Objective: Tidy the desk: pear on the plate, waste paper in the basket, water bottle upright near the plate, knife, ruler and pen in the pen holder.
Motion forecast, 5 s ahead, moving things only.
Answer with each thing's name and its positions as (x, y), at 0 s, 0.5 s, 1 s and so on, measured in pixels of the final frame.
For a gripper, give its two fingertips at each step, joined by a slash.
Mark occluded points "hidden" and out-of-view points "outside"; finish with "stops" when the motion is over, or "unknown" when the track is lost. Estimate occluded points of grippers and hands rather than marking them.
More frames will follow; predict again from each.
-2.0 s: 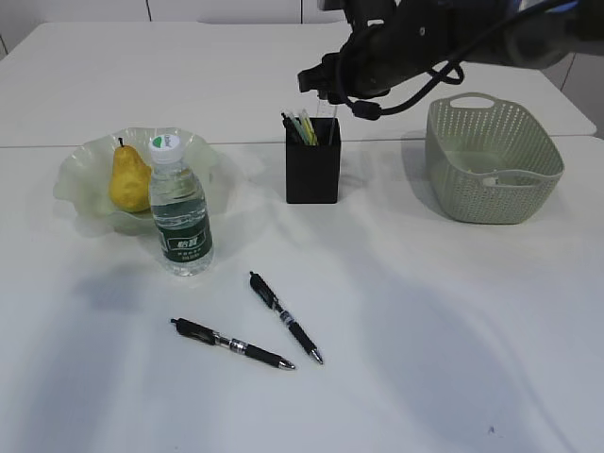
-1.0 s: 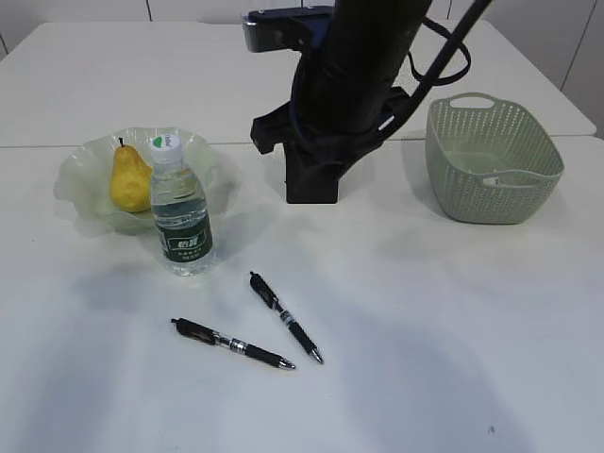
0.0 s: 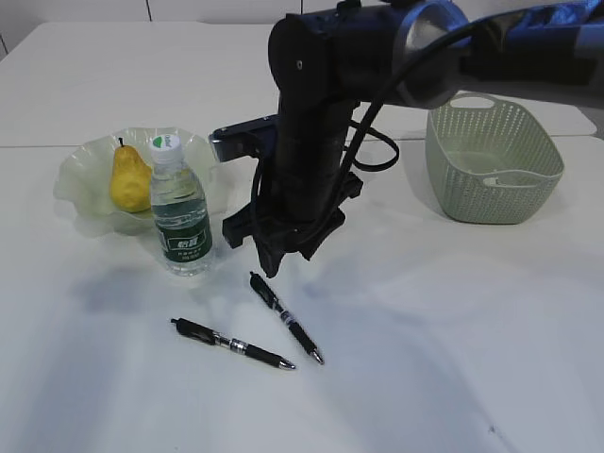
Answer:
black click pen: (286, 317) (286, 317) (286, 317) (286, 317) (286, 317) (286, 317) (286, 318) (280, 287) (305, 188) (321, 112) (302, 70)
robot's right gripper: (267, 270)/(299, 254) (259, 294)/(291, 279) (257, 303)/(288, 289) (258, 307)/(289, 293) (259, 306)/(290, 291) (261, 315)/(291, 300) (271, 311)/(281, 305) (266, 286)/(273, 282) (295, 178)/(303, 176) (311, 95)/(318, 93) (294, 47)/(302, 46)

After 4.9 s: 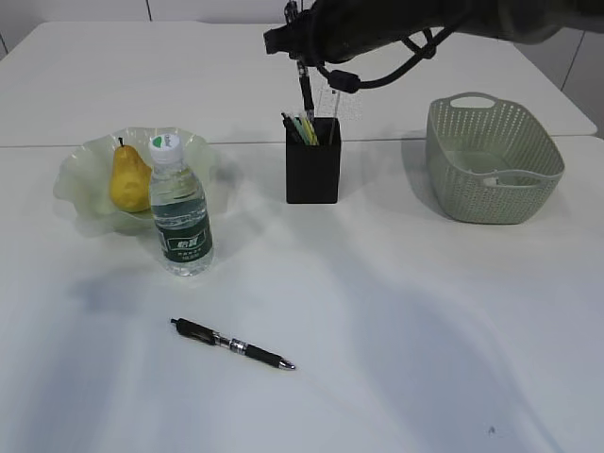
black click pen: (302, 67) (302, 88) (318, 97) (318, 128) (318, 147) (319, 147) (319, 147) (319, 147) (319, 147) (319, 147) hidden
robot's right gripper: (296, 48)/(304, 47) (298, 68)/(304, 66) (316, 75)/(323, 74) (316, 105)/(322, 104) (311, 122)/(329, 118) (314, 97)/(335, 93) (334, 81)/(359, 78) (293, 144)/(317, 135) (231, 194)/(250, 173) (206, 277)/(218, 251) (203, 317)/(217, 293)

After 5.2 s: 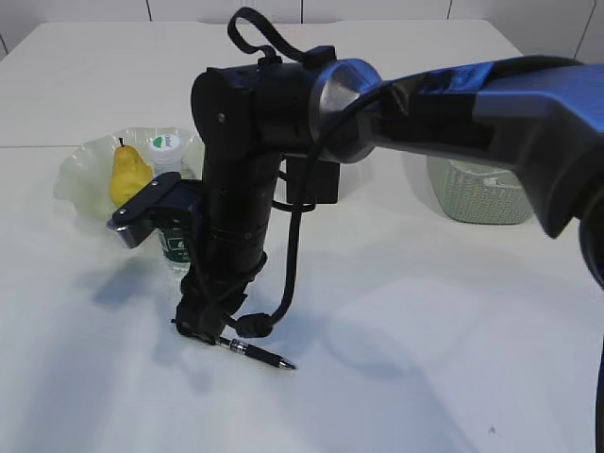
black click pen: (232, 344) (232, 344) (232, 344) (232, 344) (232, 344) (232, 344) (232, 344) (233, 344) (237, 345) (240, 346) (254, 319)
robot's right gripper: (206, 328)/(220, 304) (203, 336)/(218, 313) (210, 355)/(224, 332) (208, 355)/(223, 332) (206, 353)/(222, 330) (205, 351)/(220, 328) (203, 347)/(218, 324) (203, 346)/(218, 323) (205, 347)/(220, 324) (210, 342)/(217, 333) (219, 324)/(225, 315)

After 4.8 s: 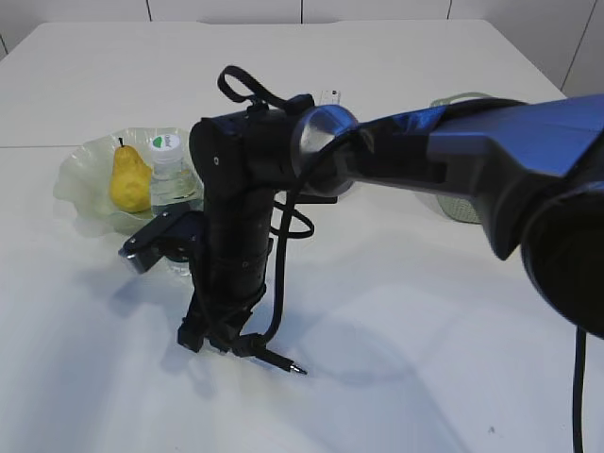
black click pen: (243, 346) (279, 259) (315, 173) (326, 120) (320, 93) (317, 88) (318, 89) (319, 101) (315, 123) (310, 145) (310, 147)
robot's right gripper: (218, 348)/(224, 339) (240, 251)/(247, 244) (302, 144)/(310, 140) (303, 108)/(311, 104) (311, 77)/(317, 75) (308, 71)/(314, 69) (310, 65)/(316, 63) (313, 74)/(319, 73) (308, 96)/(323, 92) (303, 91)/(325, 85) (296, 70)/(320, 64)

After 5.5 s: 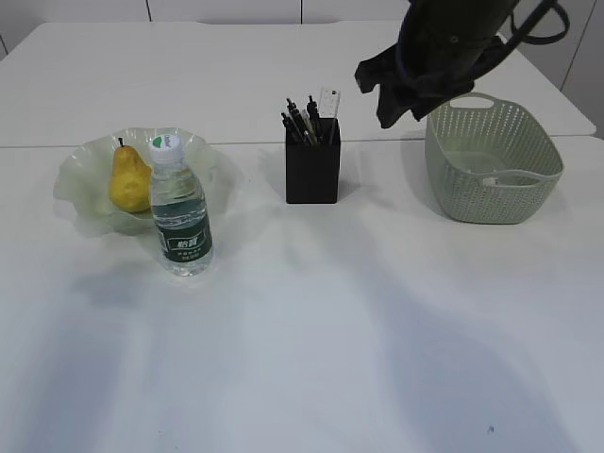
robot's right gripper: (386, 118)/(414, 111) (476, 116)/(508, 109) (523, 167)/(559, 159) (575, 189)/outside outside outside stops

